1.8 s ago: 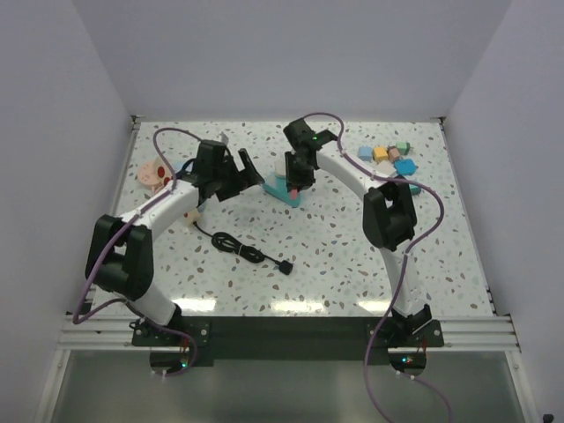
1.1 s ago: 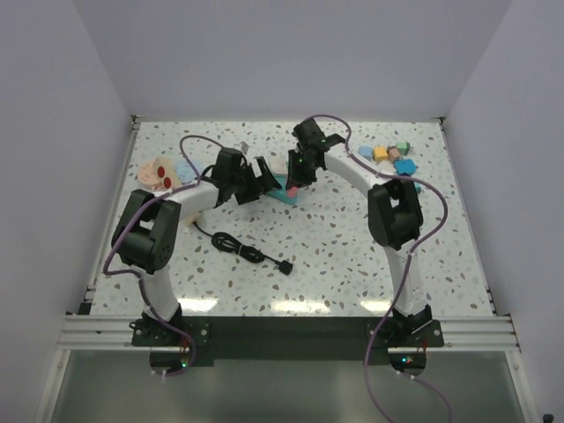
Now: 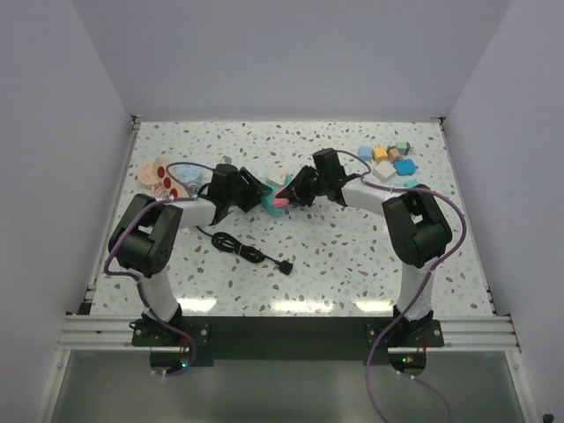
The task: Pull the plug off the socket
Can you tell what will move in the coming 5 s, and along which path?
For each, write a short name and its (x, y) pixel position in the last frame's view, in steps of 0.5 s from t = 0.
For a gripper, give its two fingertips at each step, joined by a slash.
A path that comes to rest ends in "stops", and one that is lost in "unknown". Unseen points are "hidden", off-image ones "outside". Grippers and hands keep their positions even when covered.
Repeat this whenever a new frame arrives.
teal triangular socket: (276, 197) (277, 194) (283, 188) (259, 185) (260, 185) (275, 190) (284, 199) (294, 202) (297, 205) stops
pink plug: (281, 201) (284, 197) (293, 189) (321, 172) (357, 167) (378, 172) (374, 175) hidden (374, 175) (374, 175) hidden
white plug: (277, 178) (280, 175) (287, 165) (265, 166) (268, 167) (286, 175) (296, 185) (308, 191) (312, 194) (317, 201) (315, 200)
robot's left gripper: (262, 199)/(272, 189) (263, 196)/(269, 189) (269, 185)/(277, 180) (250, 183)/(258, 178) (242, 184)/(250, 180) (263, 187)/(270, 185) (270, 194)/(277, 192) (284, 197)/(292, 197) stops
robot's right gripper: (277, 198)/(279, 201) (279, 195)/(281, 198) (293, 188)/(296, 189) (311, 180)/(315, 182) (346, 164)/(350, 167) (379, 164)/(382, 168) (370, 157)/(387, 177) (311, 178)/(330, 194) (306, 184)/(324, 197) (316, 195)/(320, 198) (311, 199)/(316, 203)

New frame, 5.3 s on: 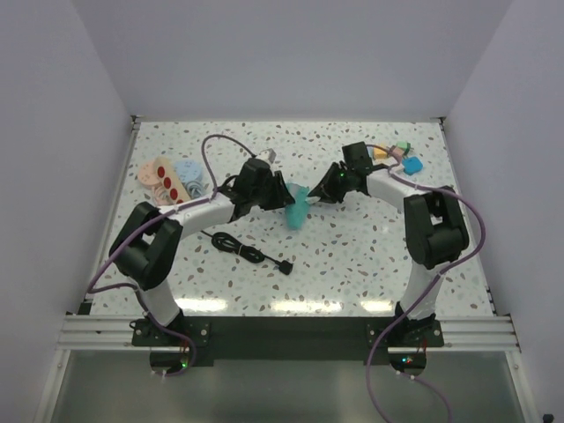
teal triangular socket: (296, 206) (306, 204) (319, 201) (310, 210) (298, 222) (303, 226) (304, 222) (274, 186) (222, 163) (206, 167) (207, 167)
white plug: (314, 199) (322, 195) (332, 187) (319, 192) (302, 201) (303, 202) (319, 189) (359, 166) (376, 161) (372, 160) (371, 160)
robot's left gripper: (284, 202)/(292, 200) (263, 203)/(263, 203) (266, 189)/(281, 185) (282, 187)/(292, 189) (296, 213)/(298, 217) (296, 220)/(298, 220) (296, 222)/(300, 221) (275, 189)/(280, 187) (199, 160)/(205, 155) (188, 160)/(205, 146) (200, 156)/(220, 148)
robot's right gripper: (311, 196)/(314, 199) (331, 185)/(334, 188) (328, 183)/(331, 185) (314, 194)/(317, 196) (301, 200)/(303, 201) (302, 207)/(305, 207) (295, 192)/(298, 191) (367, 161)/(371, 163) (374, 161)/(380, 166) (374, 145)/(393, 164) (371, 177)/(394, 189)

